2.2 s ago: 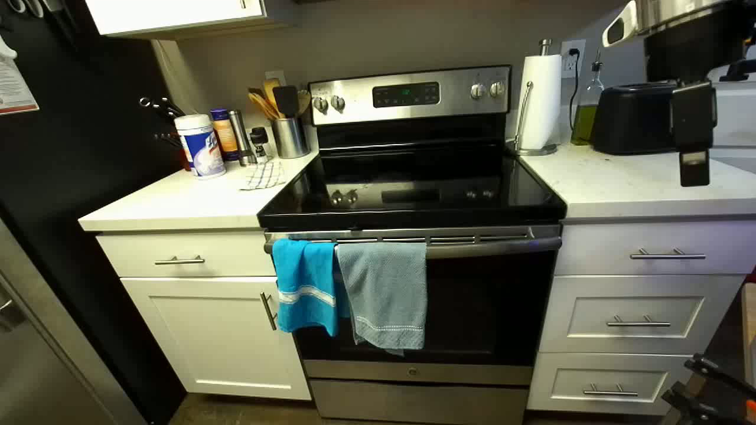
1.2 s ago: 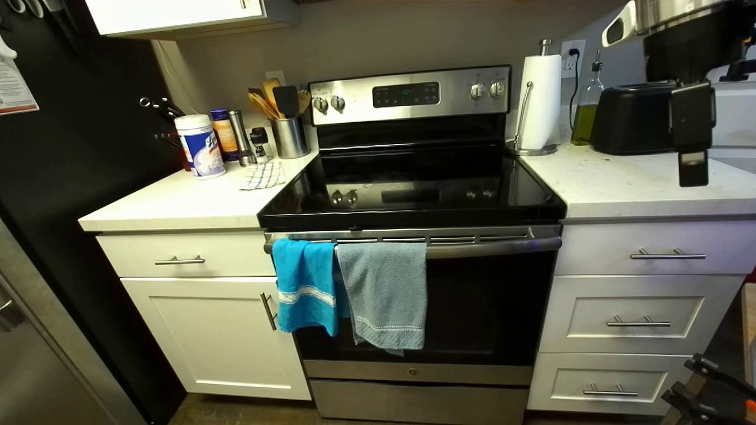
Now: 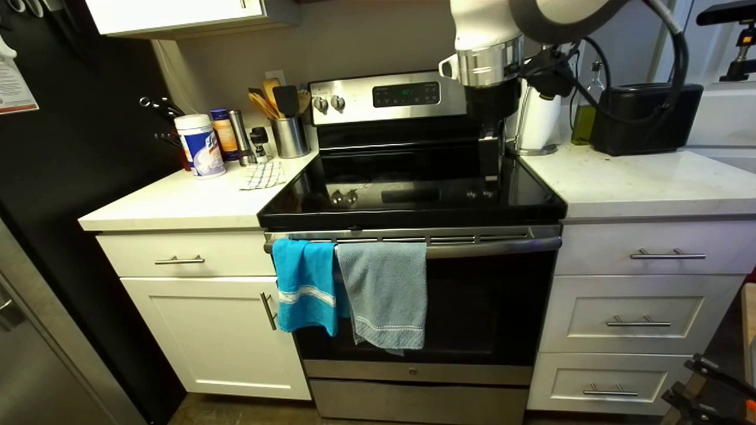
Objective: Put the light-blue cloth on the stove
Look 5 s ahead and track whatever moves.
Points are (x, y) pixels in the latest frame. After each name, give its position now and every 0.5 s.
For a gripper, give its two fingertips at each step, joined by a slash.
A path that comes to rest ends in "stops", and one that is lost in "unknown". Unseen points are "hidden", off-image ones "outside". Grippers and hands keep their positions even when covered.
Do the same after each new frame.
gripper: (497, 163)/(492, 189) (452, 177)/(450, 205) (447, 179)/(445, 207) (446, 179)/(444, 207) (410, 188)/(405, 214) (382, 211)/(381, 237) (381, 229)/(379, 255) (379, 236)/(377, 262) (381, 233)/(377, 258) (379, 230)/(375, 255) (374, 239)/(373, 261)

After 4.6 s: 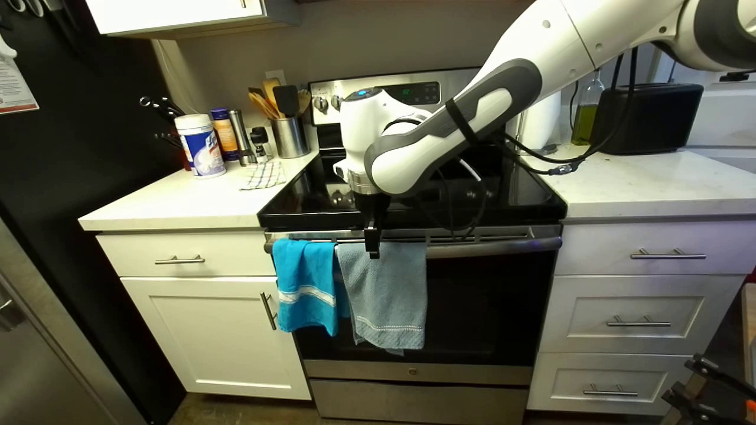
gripper: (378, 231)/(375, 256) (374, 241)/(373, 261) (374, 243)/(374, 251) (376, 241)/(375, 259) (377, 246)/(376, 255) (375, 244)/(374, 253) (355, 196)/(354, 205) (358, 187)/(356, 208) (370, 222)/(369, 246) (374, 243)/(374, 255) (376, 238)/(375, 256)

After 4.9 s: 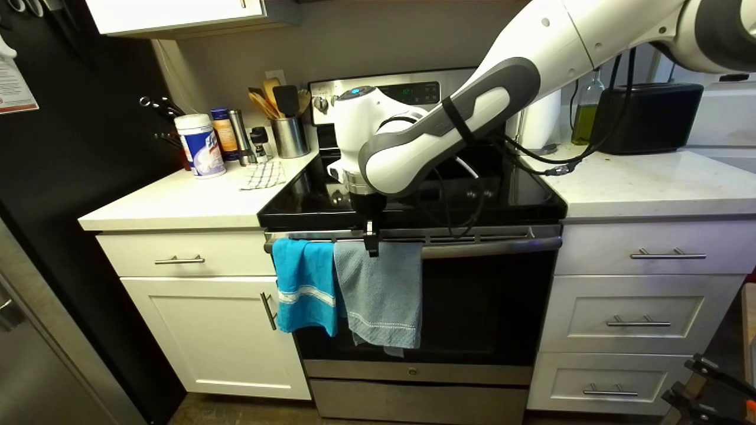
light-blue cloth: (380, 295) (380, 294) (380, 293) (379, 292) (377, 289) (373, 274) (368, 254) (373, 233) (380, 211) (389, 195) (400, 182)
gripper: (375, 240)/(374, 255) (378, 236)/(377, 259) (378, 242)/(378, 253) (377, 244)/(377, 246) (376, 241)/(376, 243) (368, 216)/(368, 218) (364, 194)/(364, 195) (374, 152)/(373, 153) (391, 141)/(391, 142) (390, 138)/(390, 140) (410, 130)/(410, 131)

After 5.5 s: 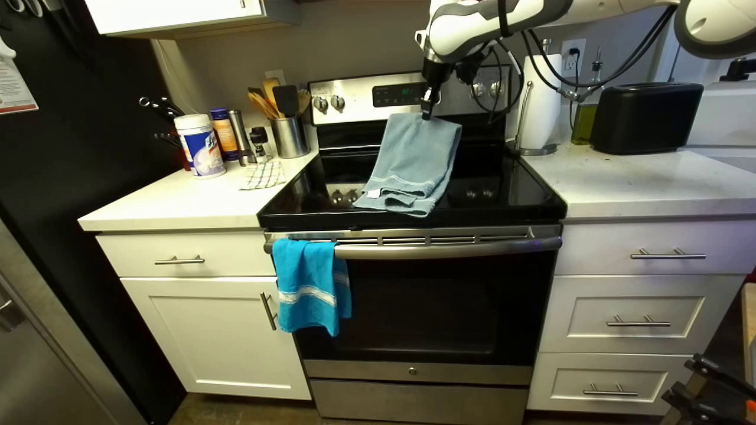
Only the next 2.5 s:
light-blue cloth: (411, 168) (410, 184) stops
gripper: (427, 117)/(426, 118) (427, 115)/(423, 121) (420, 111)/(412, 125) (396, 115)/(388, 131) (381, 122)/(373, 138) (370, 128)/(361, 145)

